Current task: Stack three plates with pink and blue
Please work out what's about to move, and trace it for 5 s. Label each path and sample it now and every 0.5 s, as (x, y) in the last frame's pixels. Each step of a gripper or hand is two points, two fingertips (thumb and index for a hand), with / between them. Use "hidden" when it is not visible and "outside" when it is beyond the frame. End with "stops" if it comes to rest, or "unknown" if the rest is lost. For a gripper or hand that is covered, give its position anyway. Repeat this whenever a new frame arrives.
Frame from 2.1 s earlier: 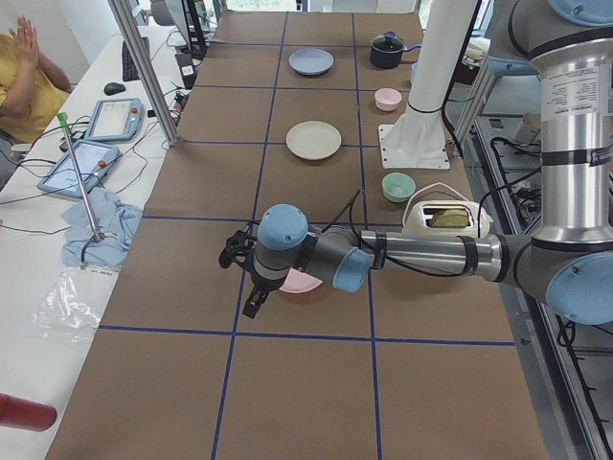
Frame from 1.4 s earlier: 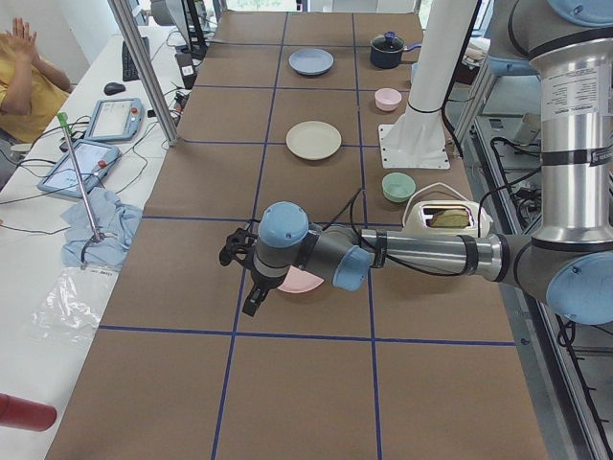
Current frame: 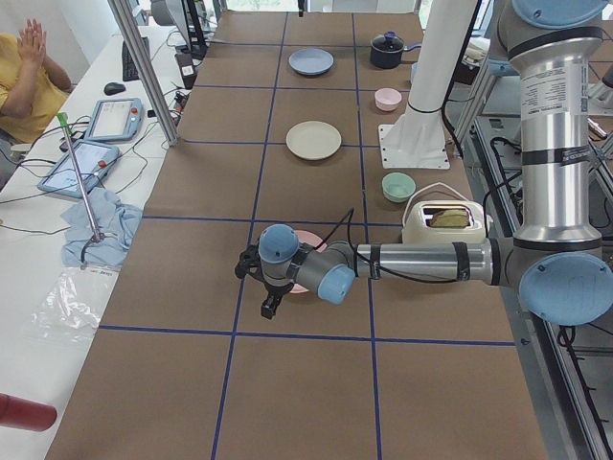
pink plate: (298, 261) (298, 261) (298, 261) (298, 261) (298, 261) (298, 261) (298, 261) (299, 258) (301, 255) (304, 219) (307, 184)
left gripper: (266, 317)/(269, 307) (270, 313)/(273, 302) (274, 309)/(277, 298) (276, 306)/(278, 296) (277, 303)/(279, 295) (277, 303)/(279, 295) (277, 303)/(279, 295) (279, 301)/(281, 294) (281, 300)/(283, 293) (284, 258)/(286, 252) (287, 216)/(289, 211)
hand on the left: (19, 32)/(28, 20) (16, 33)/(25, 22) (14, 33)/(22, 20) (14, 31)/(21, 18) (14, 32)/(22, 19) (17, 32)/(27, 21) (19, 32)/(31, 23) (19, 34)/(31, 25) (15, 36)/(27, 27) (11, 29)/(21, 22) (6, 22)/(15, 17)
hand on the right: (29, 33)/(35, 21) (26, 34)/(32, 23) (23, 34)/(28, 22) (23, 32)/(28, 20) (25, 33)/(31, 20) (27, 34)/(35, 23) (30, 35)/(40, 26) (33, 35)/(43, 26) stops

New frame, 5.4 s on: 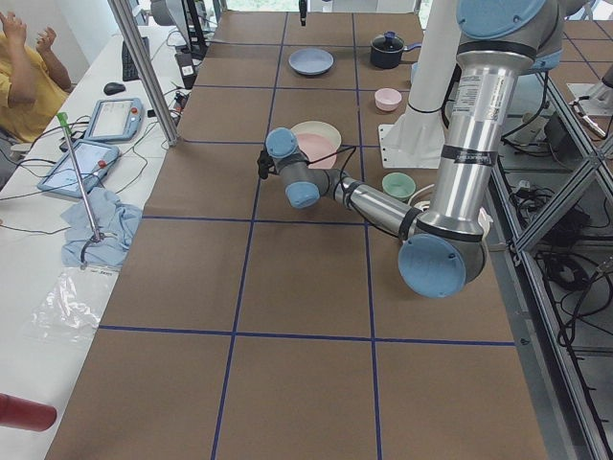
pink plate: (309, 153) (315, 140) (320, 127) (315, 137) stops
blue plate: (311, 61) (311, 61) (311, 61) (311, 61) (311, 61) (311, 61) (311, 61) (311, 61) (312, 61) (309, 65) (302, 75)
left gripper: (290, 180)/(292, 175) (300, 163)/(302, 159) (310, 147)/(311, 143) (309, 157)/(310, 152) (304, 158)/(304, 152) (298, 157)/(299, 150) (292, 156)/(293, 149) (292, 156)/(293, 149) (293, 158)/(294, 150) (292, 160)/(293, 152) (290, 165)/(291, 157)
right gripper: (303, 26)/(303, 22) (304, 28)/(304, 24) (306, 31)/(306, 27) (306, 31)/(306, 27) (308, 36)/(308, 32) (310, 42)/(310, 39) (311, 49)/(311, 45) (312, 53)/(312, 49) (312, 53)/(312, 50) (310, 57)/(310, 54) (306, 65)/(306, 62)
hand on the left: (2, 16)/(11, 12) (10, 18)/(18, 13) (18, 19)/(26, 14) (20, 26)/(26, 16) (24, 29)/(29, 19) (28, 31)/(33, 22) (33, 34)/(36, 25) (33, 38)/(38, 28) (25, 34)/(34, 30) stops
hand on the right: (38, 37)/(47, 28) (40, 37)/(48, 28) (41, 36)/(50, 28) (30, 31)/(36, 21) (31, 33)/(36, 24) (33, 36)/(38, 28) (35, 39)/(40, 32) (34, 36)/(39, 27) (32, 36)/(36, 29) stops

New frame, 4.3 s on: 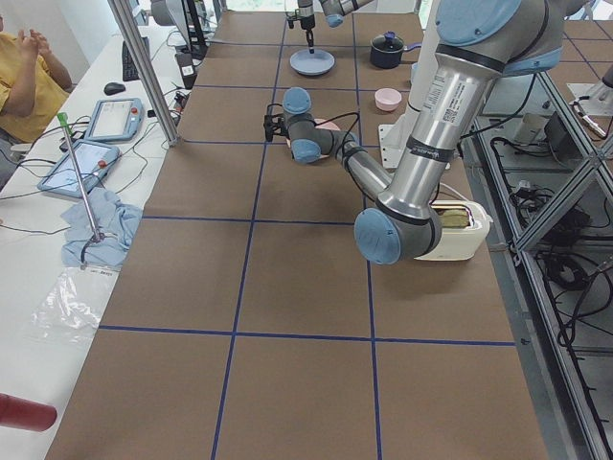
blue plate: (312, 61) (305, 71) (298, 81) (293, 91) (302, 106) (310, 121) (313, 126) (314, 130) (314, 136) stops
left gripper: (293, 158)/(294, 150) (291, 163)/(292, 155) (289, 168)/(290, 160) (287, 172)/(288, 164) (286, 172)/(287, 165) (286, 173)/(287, 166) (285, 173)/(286, 166) (286, 177)/(288, 170) (287, 183)/(289, 175) (280, 222)/(283, 213) (270, 260)/(274, 252)
right gripper: (311, 54)/(311, 51) (307, 62)/(307, 59) (303, 70)/(303, 67) (301, 79)/(301, 76) (309, 94)/(309, 91) (317, 110)/(317, 106) (320, 114)/(320, 110) (316, 109)/(320, 105) (308, 103)/(318, 98) (303, 70)/(309, 65) (300, 42)/(303, 38)
hand on the left: (21, 32)/(32, 32) (23, 34)/(33, 33) (25, 36)/(35, 35) (27, 38)/(37, 36) (32, 39)/(41, 36) (37, 40)/(45, 36) (32, 38)/(43, 35) (29, 38)/(40, 33) (27, 38)/(36, 32) stops

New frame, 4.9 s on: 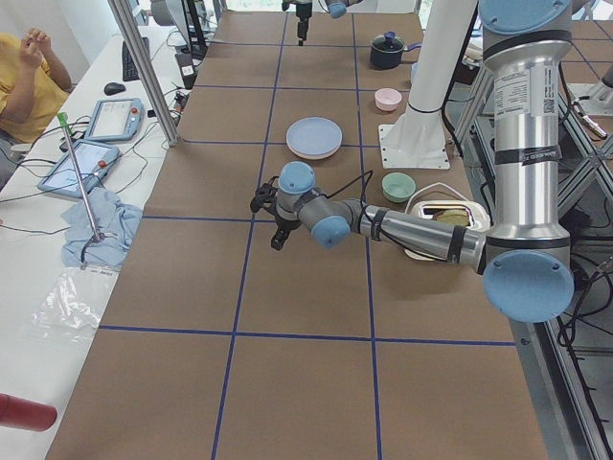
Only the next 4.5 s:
left gripper: (275, 249)/(279, 241) (258, 289)/(262, 280) (241, 328)/(245, 319) (237, 340)/(240, 330) (237, 341)/(240, 332) (237, 338)/(241, 329) (237, 334)/(241, 326) (237, 331)/(241, 322) (233, 326)/(238, 317) (229, 322)/(234, 313)
right gripper: (300, 46)/(303, 42) (301, 32)/(303, 28) (302, 18)/(303, 14) stops

